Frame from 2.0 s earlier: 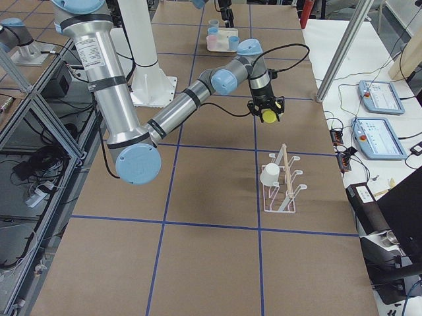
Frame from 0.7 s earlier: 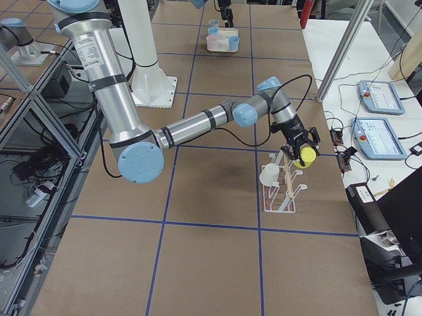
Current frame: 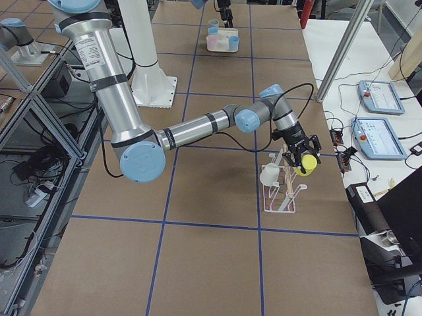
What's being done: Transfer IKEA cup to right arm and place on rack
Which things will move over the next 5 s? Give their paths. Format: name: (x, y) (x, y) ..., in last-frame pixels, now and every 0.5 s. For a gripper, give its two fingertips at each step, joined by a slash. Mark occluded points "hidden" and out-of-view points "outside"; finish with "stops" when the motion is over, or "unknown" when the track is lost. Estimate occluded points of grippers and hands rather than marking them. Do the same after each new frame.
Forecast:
yellow cup: (306, 165) (306, 168) (306, 170) (305, 170) (304, 171) (303, 172) (301, 174) (298, 178) stops
robot's left gripper: (232, 28)/(228, 28) (232, 28)/(228, 28) (232, 28)/(228, 28) (232, 28)/(228, 29) (232, 28)/(228, 28) (232, 28)/(228, 28) (232, 28)/(228, 28) (232, 28)/(228, 28) (234, 24)/(228, 25) (238, 22)/(232, 26) (243, 27)/(238, 33)
robot's right gripper: (305, 173)/(318, 164) (307, 177)/(319, 168) (305, 178)/(318, 169) (304, 179)/(316, 170) (303, 179)/(315, 170) (303, 180)/(314, 171) (300, 180)/(316, 168) (299, 172)/(316, 159) (280, 160)/(300, 150) (255, 134)/(273, 136) (239, 114)/(254, 120)

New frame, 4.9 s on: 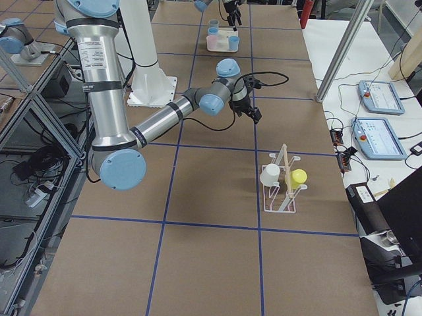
light blue cup: (233, 43) (233, 43) (233, 43) (233, 43) (233, 43) (233, 43) (232, 40) (233, 35) (234, 29) (229, 31) (223, 36)
robot's left gripper: (242, 26)/(237, 32) (245, 30)/(240, 36) (243, 32)/(240, 36) (240, 34)/(238, 37) (238, 37)/(235, 39) (237, 38)/(237, 38) (236, 35)/(236, 35) (236, 27)/(236, 27) (234, 27)/(234, 27) (228, 33)/(228, 33) (223, 37)/(223, 36)
robot's right gripper: (240, 115)/(255, 121) (237, 112)/(252, 119) (237, 112)/(252, 119) (237, 112)/(252, 119) (237, 112)/(251, 119) (237, 112)/(251, 118) (235, 108)/(250, 114) (233, 94)/(248, 100) (229, 73)/(243, 78) (219, 57)/(233, 61) (215, 54)/(229, 57)

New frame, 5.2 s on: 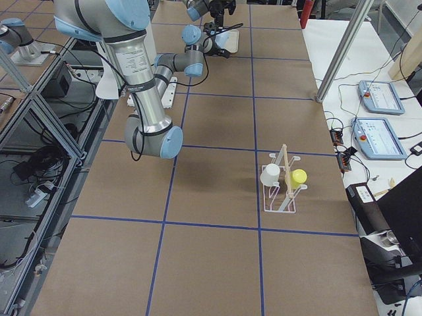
light blue cup: (221, 38) (220, 40) (220, 42) (220, 43) (220, 43) (224, 49) (236, 63) (249, 80) (257, 99) (264, 118) (271, 136)
robot's right gripper: (213, 54)/(228, 57) (212, 50)/(226, 53) (211, 48)/(226, 51) (213, 48)/(224, 50) (214, 49)/(224, 51) (217, 53)/(228, 55) (231, 64)/(243, 65) (243, 81)/(256, 81) (255, 109)/(270, 104) (263, 132)/(278, 125) (267, 141)/(281, 134)

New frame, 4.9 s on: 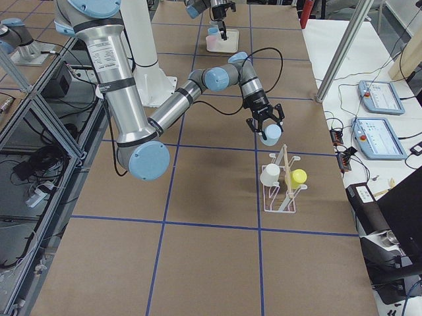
light blue cup: (271, 135) (272, 140) (273, 145) (273, 149) (272, 152) (272, 155) (272, 158) stops
robot's left gripper: (226, 40)/(224, 38) (227, 40)/(224, 38) (227, 40)/(224, 38) (227, 40)/(224, 38) (227, 39)/(224, 38) (226, 39)/(224, 38) (226, 38)/(224, 36) (226, 37)/(224, 36) (232, 28)/(227, 30) (236, 11)/(228, 17) (230, 8)/(223, 14)
robot's right gripper: (267, 140)/(281, 133) (270, 147)/(284, 139) (271, 151)/(285, 144) (270, 154)/(284, 147) (269, 156)/(282, 149) (268, 157)/(281, 151) (267, 155)/(283, 147) (265, 146)/(284, 136) (254, 128)/(273, 121) (234, 109)/(251, 111) (228, 101)/(244, 106)

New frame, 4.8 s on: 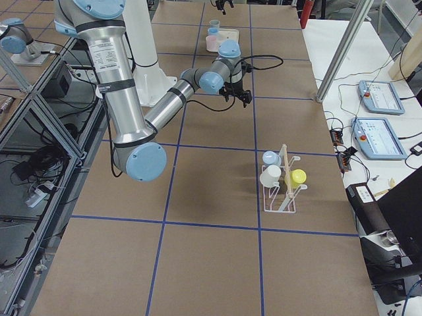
grey cup: (214, 26) (214, 26) (214, 26) (214, 26) (214, 26) (214, 26) (216, 24) (220, 20) (223, 16) (225, 14) (227, 13)
robot's left gripper: (233, 8)/(226, 14) (226, 7)/(219, 14) (224, 10)/(217, 16) (223, 16)/(217, 21) (221, 19)/(218, 22) (219, 21)/(219, 22) (217, 22)/(217, 22) (222, 15)/(222, 15) (227, 9)/(227, 9) (234, 5)/(234, 5) (229, 10)/(229, 10)
robot's right gripper: (228, 101)/(245, 107) (228, 101)/(244, 107) (228, 102)/(244, 108) (228, 103)/(244, 109) (228, 104)/(244, 110) (228, 104)/(244, 109) (228, 104)/(244, 110) (227, 102)/(243, 108) (225, 95)/(241, 100) (220, 88)/(235, 92) (215, 79)/(231, 83)

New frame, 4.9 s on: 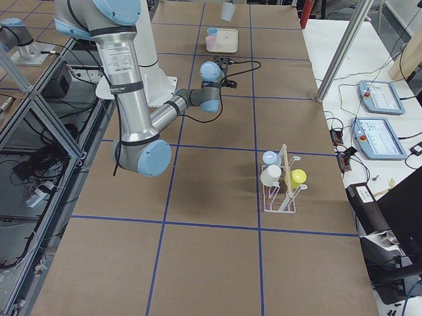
grey cup: (228, 12) (223, 23) (218, 34) (216, 38) (214, 43) (212, 46) (211, 49) (210, 51) stops
robot's left gripper: (231, 9)/(230, 8) (225, 20)/(225, 20) (224, 29)/(224, 29) (221, 35)/(221, 35) (218, 39)/(218, 39) (216, 43)/(216, 42) (214, 46)/(214, 46) (214, 49)/(214, 49) stops
robot's right gripper: (216, 81)/(231, 84) (212, 74)/(227, 77) (207, 69)/(223, 72) (204, 65)/(219, 68) (202, 63)/(218, 66) stops

